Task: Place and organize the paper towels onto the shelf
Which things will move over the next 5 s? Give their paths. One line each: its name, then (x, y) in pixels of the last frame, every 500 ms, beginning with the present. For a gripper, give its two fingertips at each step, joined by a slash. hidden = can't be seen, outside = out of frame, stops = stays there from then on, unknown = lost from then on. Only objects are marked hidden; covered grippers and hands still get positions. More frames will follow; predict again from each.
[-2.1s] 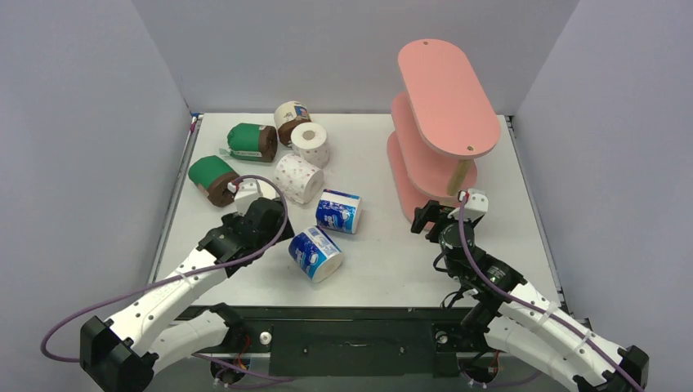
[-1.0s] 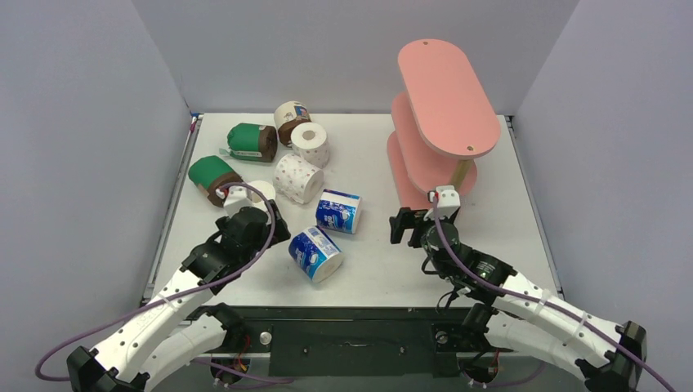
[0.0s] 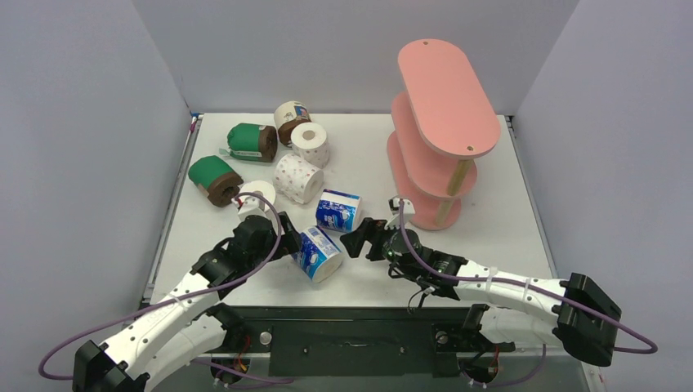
blue-wrapped paper roll: (316, 253) (316, 253) (318, 254) (323, 259) (328, 264) (324, 263) stops
robot's left gripper: (274, 246)/(301, 237) (276, 247)/(302, 238) (284, 246)/(309, 237) (299, 253)/(320, 247) (298, 255)/(319, 247) (295, 255)/(316, 247) (303, 258)/(321, 252) (305, 261)/(322, 256) (303, 262)/(320, 257) stops
robot's right gripper: (342, 237)/(364, 237) (336, 242)/(355, 245) (338, 243)/(357, 247) (338, 239)/(357, 244) (345, 255)/(365, 255) (327, 261)/(346, 265) (334, 243)/(350, 251) (349, 235)/(365, 242) (333, 263)/(351, 269) (326, 246)/(341, 255) (341, 230)/(355, 239)

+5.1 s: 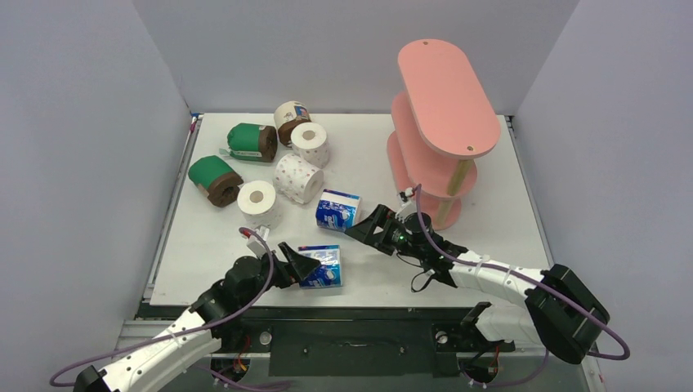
blue-wrapped paper roll: (321, 266) (325, 265) (328, 265) (329, 260) stops
robot's left gripper: (305, 267)/(319, 262) (312, 266)/(324, 263) (317, 264)/(321, 263) (315, 254)/(320, 254) (329, 249)/(335, 250) (339, 254)/(346, 257) (339, 252)/(352, 258) (325, 246)/(356, 256) (277, 253)/(307, 250) (267, 260)/(296, 254) (268, 265)/(296, 259)
robot's right gripper: (346, 232)/(360, 240) (352, 238)/(366, 244) (355, 240)/(370, 244) (371, 236)/(388, 236) (386, 237)/(410, 237) (397, 235)/(424, 239) (398, 236)/(424, 240) (389, 243)/(417, 244) (351, 243)/(380, 238) (331, 245)/(358, 237) (332, 251)/(355, 243)

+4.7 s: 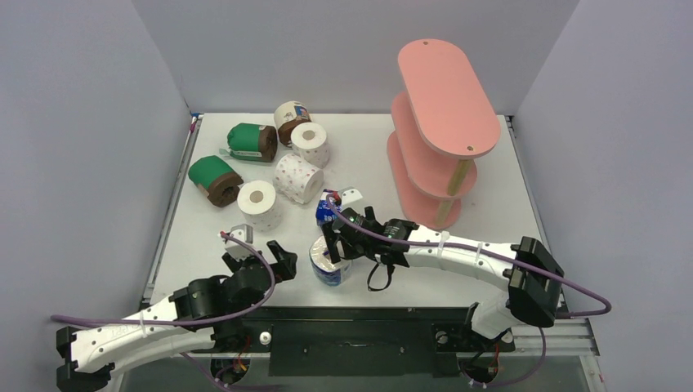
blue-wrapped paper roll: (330, 259) (330, 259) (332, 259) (346, 240) (384, 174) (435, 130) (469, 114) (471, 111) (470, 114) stops
robot's left gripper: (268, 261)/(296, 255) (269, 266)/(297, 260) (270, 268)/(298, 262) (270, 267)/(298, 261) (274, 265)/(302, 259) (280, 260)/(308, 255) (289, 257)/(318, 253) (294, 254)/(322, 251) (295, 254)/(323, 250) (296, 253)/(324, 249) (301, 253)/(329, 250)
robot's right gripper: (331, 250)/(357, 241) (333, 250)/(351, 243) (335, 250)/(344, 247) (352, 238)/(360, 235) (401, 166)/(409, 165) (459, 125)/(469, 127) (494, 113)/(504, 117) (485, 109)/(493, 114) (484, 102)/(497, 109) (479, 94)/(502, 108) (451, 127)/(487, 135)

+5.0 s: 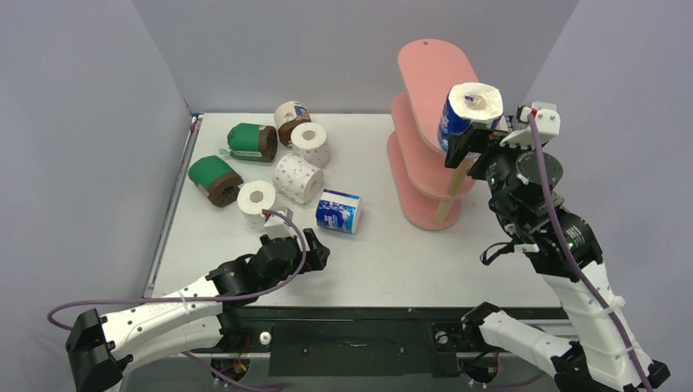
blue-wrapped paper roll: (470, 119) (470, 119) (471, 106) (473, 100) (473, 100) (470, 92) (467, 86) (462, 80) (455, 73) (447, 66) (447, 58)
robot's right gripper: (451, 133)/(489, 140) (474, 129)/(513, 141) (459, 122)/(495, 132) (450, 113)/(484, 121) (488, 107)/(521, 122) (473, 98)/(501, 112) (461, 87)/(489, 99) (446, 83)/(474, 93) (441, 74)/(469, 84) (433, 69)/(462, 79) (432, 63)/(461, 74)

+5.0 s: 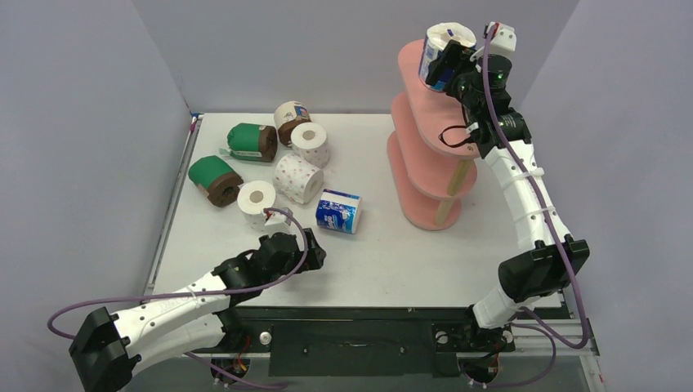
robot's left gripper: (298, 256)/(325, 253) (298, 256)/(325, 252) (297, 253)/(324, 250) (287, 242)/(315, 236) (297, 229)/(320, 218) (305, 211)/(326, 199) (319, 207)/(336, 197) (331, 217)/(346, 211) (338, 220)/(353, 214) stops
robot's right gripper: (432, 62)/(460, 73) (431, 64)/(460, 75) (433, 70)/(465, 80) (369, 173)/(401, 167) (362, 227)/(389, 224) (369, 231)/(395, 229) (375, 231)/(400, 229) (376, 232)/(400, 230) stops

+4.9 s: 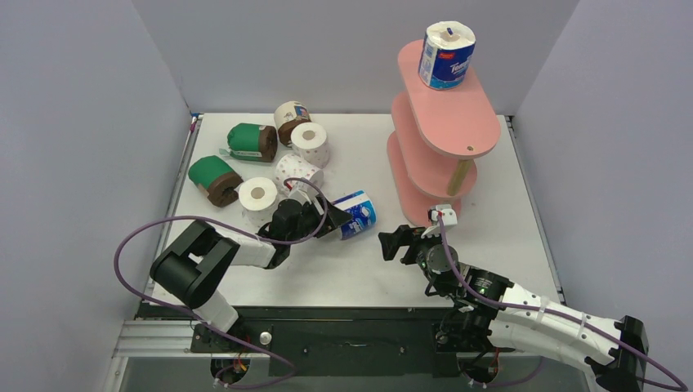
blue-wrapped paper roll: (352, 215) (349, 218) (341, 226) (342, 240) (341, 247) (338, 251) (338, 251) (335, 251) (334, 251) (337, 249) (341, 247)
robot's left gripper: (342, 222)/(352, 217) (343, 221)/(349, 218) (333, 226)/(340, 226) (339, 242)/(348, 245) (342, 246)/(354, 252) (335, 242)/(364, 256) (308, 228)/(341, 234) (272, 239)/(301, 233) (273, 246)/(302, 240) (276, 251)/(305, 245) (277, 253)/(305, 247)
robot's right gripper: (380, 233)/(405, 232) (382, 234)/(407, 233) (390, 237)/(417, 235) (391, 241)/(419, 239) (389, 241)/(421, 243) (392, 239)/(423, 241) (377, 236)/(408, 234) (338, 239)/(368, 232) (335, 243)/(363, 236) (334, 246)/(355, 240) (338, 244)/(350, 241)

